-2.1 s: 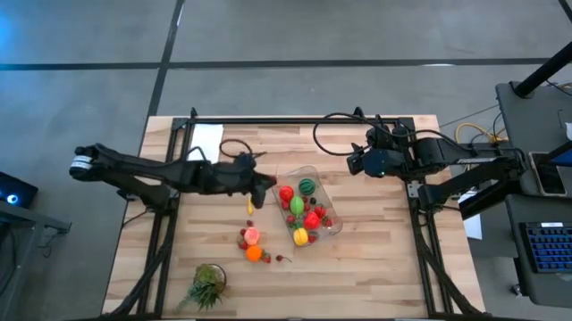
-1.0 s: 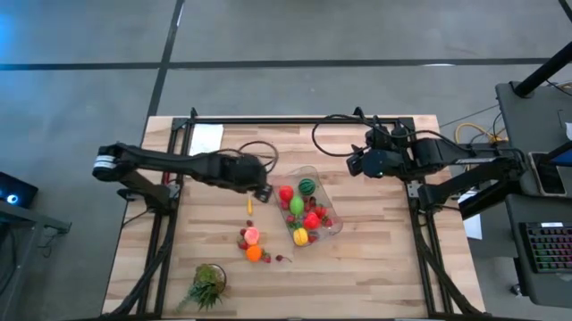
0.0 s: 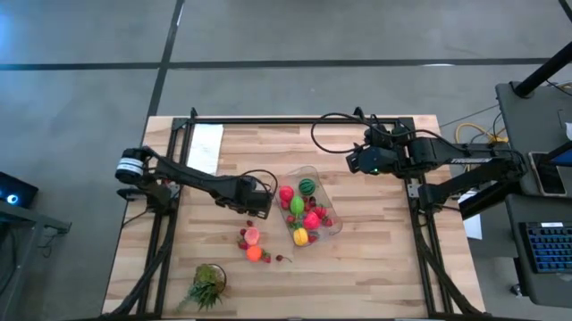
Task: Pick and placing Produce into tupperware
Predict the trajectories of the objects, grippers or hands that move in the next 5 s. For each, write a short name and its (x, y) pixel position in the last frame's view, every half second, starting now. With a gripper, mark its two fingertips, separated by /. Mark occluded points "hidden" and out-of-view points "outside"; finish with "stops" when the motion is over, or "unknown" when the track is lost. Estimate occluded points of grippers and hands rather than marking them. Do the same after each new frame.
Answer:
robot's left gripper: (249, 207)/(255, 209) (249, 209)/(256, 211) (252, 210)/(252, 210) (264, 177)/(264, 177) (294, 189)/(297, 192) (258, 198)/(266, 205) (237, 211)/(247, 216) (244, 222)/(255, 225) (249, 225)/(258, 228) (253, 223)/(256, 224) (274, 187)/(277, 189)

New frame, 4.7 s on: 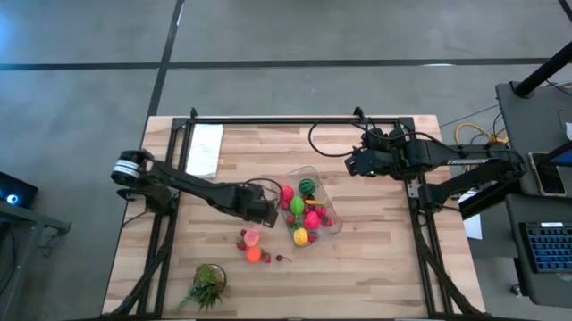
robot's left gripper: (261, 214)/(263, 215) (292, 183)/(294, 185) (292, 182)/(299, 189) (237, 205)/(242, 217) (241, 226)/(242, 235) (247, 229)/(247, 239) (246, 230)/(246, 239) (241, 231)/(242, 240) (244, 234)/(244, 238) (240, 231)/(240, 234) (260, 199)/(261, 203)

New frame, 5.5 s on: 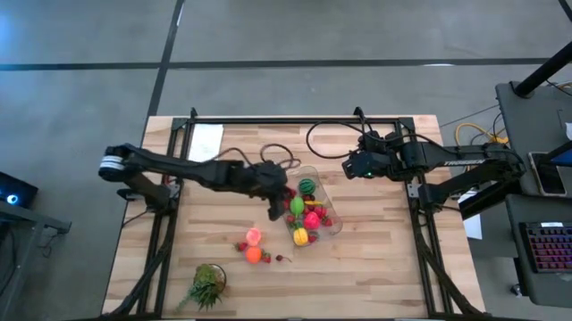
small red berry: (291, 193) (294, 191) (311, 201) stops
robot's left gripper: (292, 191)/(293, 194) (303, 189)/(306, 197) (279, 182)/(283, 194) (247, 208)/(248, 222) (249, 226)/(246, 240) (256, 230)/(252, 243) (258, 232)/(253, 245) (257, 232)/(252, 245) (257, 230)/(252, 242) (259, 223)/(255, 236) (260, 219)/(256, 234)

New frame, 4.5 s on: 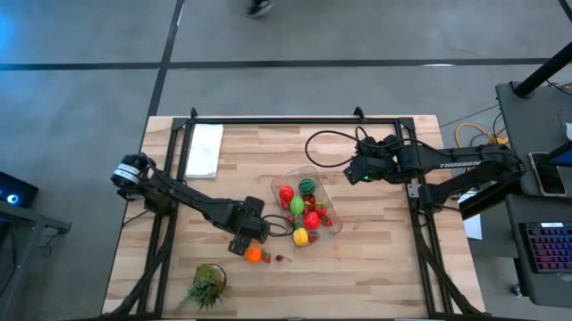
robot's left gripper: (259, 223)/(255, 236) (260, 219)/(256, 234) (262, 215)/(258, 230) (262, 217)/(258, 231) (264, 206)/(261, 220) (289, 185)/(291, 200) (298, 181)/(304, 199) (273, 192)/(276, 211) (271, 187)/(276, 206) (270, 193)/(277, 210) (269, 195)/(276, 212)
robot's right gripper: (353, 157)/(365, 148) (352, 158)/(364, 149) (352, 158)/(364, 150) (352, 158)/(364, 150) (352, 159)/(364, 151) (352, 159)/(364, 151) (352, 161)/(364, 152) (354, 162)/(365, 152) (354, 162)/(365, 152) (354, 167)/(364, 157) (353, 171)/(363, 162)

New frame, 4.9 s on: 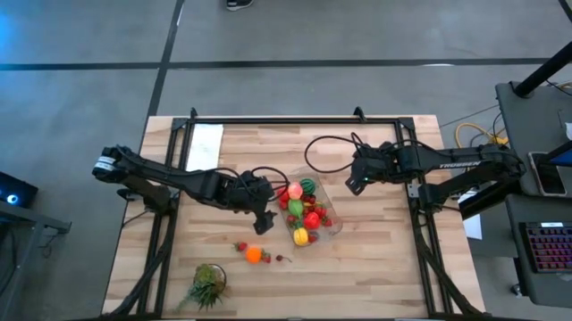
robot's left gripper: (270, 195)/(277, 212) (262, 193)/(266, 212) (261, 193)/(263, 212) (258, 198)/(258, 217) (258, 206)/(255, 225) (268, 237)/(266, 258) (282, 248)/(284, 267) (283, 249)/(285, 268) (280, 250)/(281, 268) (282, 254)/(283, 268) (283, 256)/(283, 265)
robot's right gripper: (353, 171)/(363, 161) (351, 170)/(363, 163) (348, 168)/(361, 164) (348, 169)/(361, 166) (351, 174)/(363, 170) (351, 162)/(363, 156) (350, 153)/(362, 144) (355, 154)/(366, 143) stops

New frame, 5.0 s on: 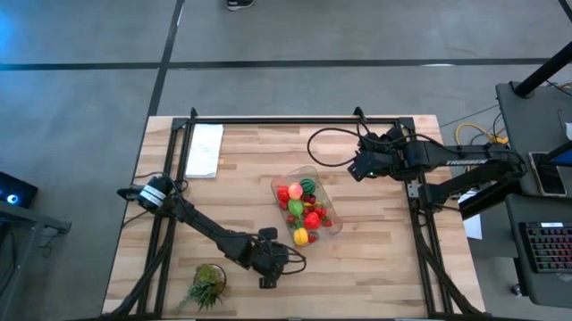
robot's left gripper: (283, 256)/(283, 265) (276, 253)/(276, 256) (273, 209)/(273, 212) (296, 184)/(298, 192) (276, 198)/(279, 208) (259, 248)/(257, 261) (267, 251)/(266, 263) (269, 252)/(268, 265) (268, 252)/(267, 264) (266, 252)/(266, 259) (280, 197)/(281, 205)

